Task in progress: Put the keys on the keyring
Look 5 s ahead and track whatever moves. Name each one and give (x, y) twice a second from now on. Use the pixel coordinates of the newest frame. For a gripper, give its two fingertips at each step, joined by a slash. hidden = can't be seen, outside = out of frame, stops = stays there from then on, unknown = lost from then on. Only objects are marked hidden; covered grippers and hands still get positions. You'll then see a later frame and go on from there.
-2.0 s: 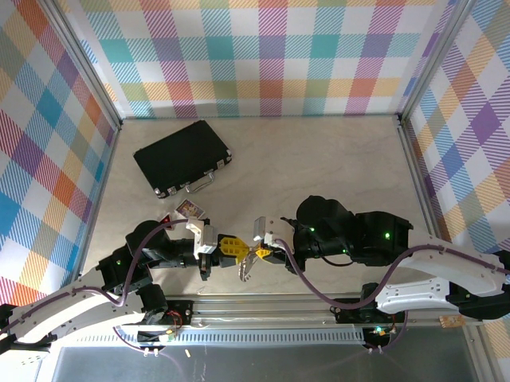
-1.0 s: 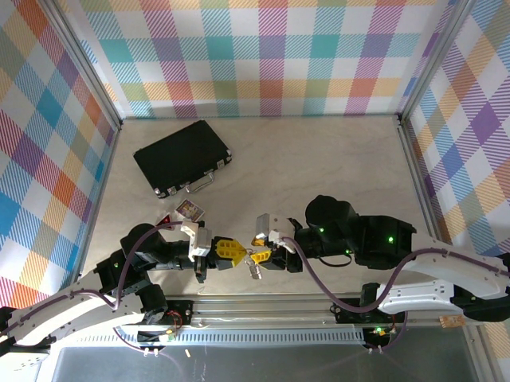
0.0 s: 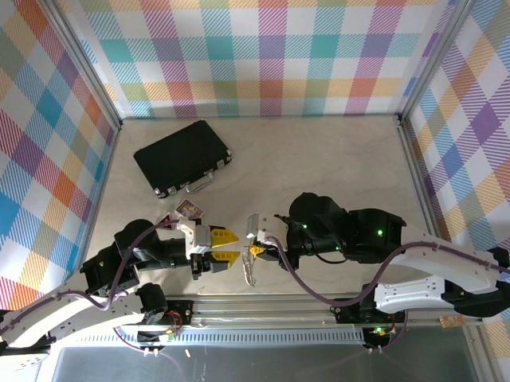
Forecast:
robot's left gripper: (239, 240)/(241, 253) (246, 241)/(248, 253) (249, 248)/(249, 249) (249, 249)/(249, 250) (251, 250)/(251, 251) (250, 247)/(250, 248) (250, 247)/(250, 248) (249, 249)/(249, 250) (253, 252)/(253, 252) stops
robot's right gripper: (253, 249)/(253, 248) (251, 249)/(251, 249) (253, 249)/(253, 249) (253, 254)/(253, 248) (254, 250)/(254, 250) (253, 248)/(253, 248) (254, 249)/(254, 249) (252, 252)/(252, 248) (257, 255)/(257, 250) stops

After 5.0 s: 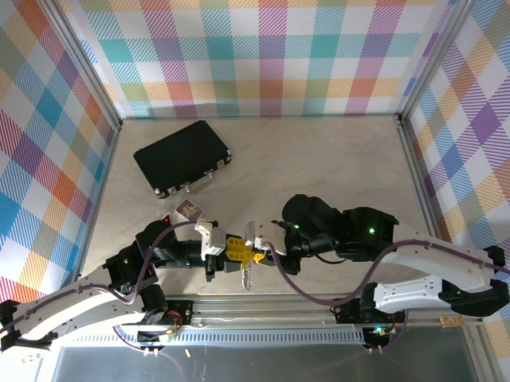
key with red tag: (250, 264) (252, 264) (252, 266) (251, 265) (250, 266) (249, 265) (249, 263) (248, 261) (248, 258) (251, 255) (257, 251)
robot's left gripper: (254, 249)/(254, 255) (252, 252)/(252, 253) (250, 253)/(250, 253) (249, 251)/(249, 252) (249, 252)/(249, 253) (246, 252)/(246, 253) (245, 251)/(245, 251) (244, 251)/(244, 252) (244, 251)/(244, 252) (243, 250)/(243, 251) (249, 249)/(249, 250)
robot's right gripper: (255, 256)/(255, 256) (255, 256)/(255, 255) (254, 258)/(254, 255) (255, 259)/(254, 256) (255, 259)/(255, 255) (263, 267)/(263, 252) (255, 271)/(255, 252) (249, 270)/(249, 253) (246, 264)/(246, 258) (250, 258)/(250, 257) (255, 255)/(255, 254)

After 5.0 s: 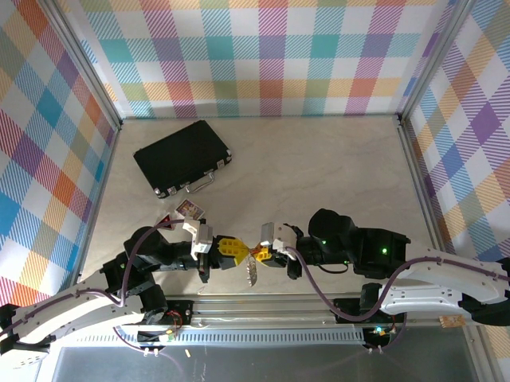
metal keyring plate: (251, 267) (251, 267) (251, 264) (253, 262) (256, 264) (255, 263) (246, 249) (255, 223) (259, 208) (257, 199) (252, 186)
key with red tag: (257, 251) (260, 250) (261, 250) (264, 250) (264, 249) (263, 247) (260, 238) hidden (260, 182) (256, 174) (253, 166)
robot's left gripper: (249, 249)/(249, 250) (250, 248)/(250, 249) (252, 248)/(252, 249) (254, 248)/(254, 248) (256, 248)/(256, 248) (253, 242)/(255, 256) (240, 228)/(250, 260) (231, 225)/(246, 255) (224, 222)/(241, 250) (223, 223)/(240, 251) (218, 223)/(235, 251)
robot's right gripper: (255, 255)/(255, 254) (258, 253)/(258, 252) (260, 253)/(260, 252) (262, 252)/(262, 251) (264, 249)/(264, 248) (260, 245)/(260, 244) (258, 231)/(258, 230) (265, 208)/(266, 208) (266, 190)/(266, 190) (259, 176)/(259, 176) (250, 170)/(251, 170)

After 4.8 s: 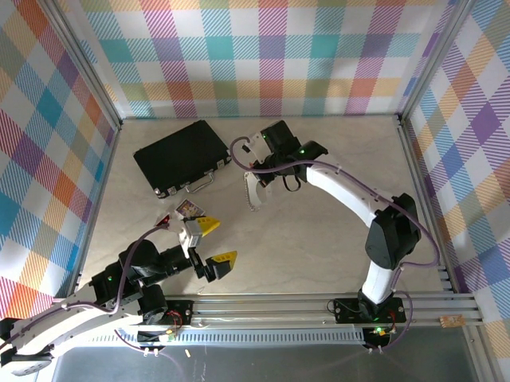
metal keyring plate: (257, 190) (247, 182) (251, 195) (253, 205) (257, 214) (259, 224) stops
key with red tag: (253, 166) hidden hidden (264, 203) (272, 224) (276, 241) (275, 250) (273, 255) stops
robot's left gripper: (220, 223)/(237, 251) (219, 225)/(235, 252) (217, 225)/(234, 252) (214, 222)/(232, 248) (210, 220)/(229, 245) (208, 221)/(227, 246) (208, 221)/(227, 246) (207, 221)/(227, 243) (213, 222)/(236, 241) (185, 212)/(217, 221) (151, 209)/(184, 207)
robot's right gripper: (254, 171)/(255, 171) (248, 170)/(248, 170) (255, 188)/(255, 188) (263, 202)/(263, 202) (272, 224)/(273, 224) (276, 241)/(277, 241) (277, 249)/(278, 249) (280, 250)/(285, 247) (281, 238)/(302, 225) (303, 213)/(331, 201) (323, 207)/(354, 201)

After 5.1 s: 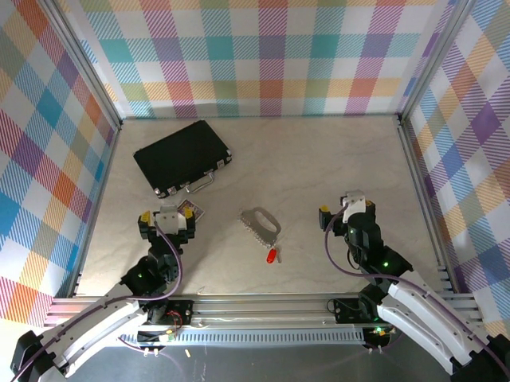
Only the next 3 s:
robot's left gripper: (150, 212)/(183, 209) (144, 216)/(176, 211) (143, 215)/(175, 210) (144, 214)/(175, 208) (148, 211)/(178, 206) (154, 196)/(183, 193) (154, 194)/(182, 189)
robot's right gripper: (326, 206)/(357, 202) (333, 212)/(364, 209) (337, 214)/(368, 212) (335, 211)/(364, 209) (336, 198)/(365, 197) (334, 189)/(362, 187) (335, 188)/(363, 186)

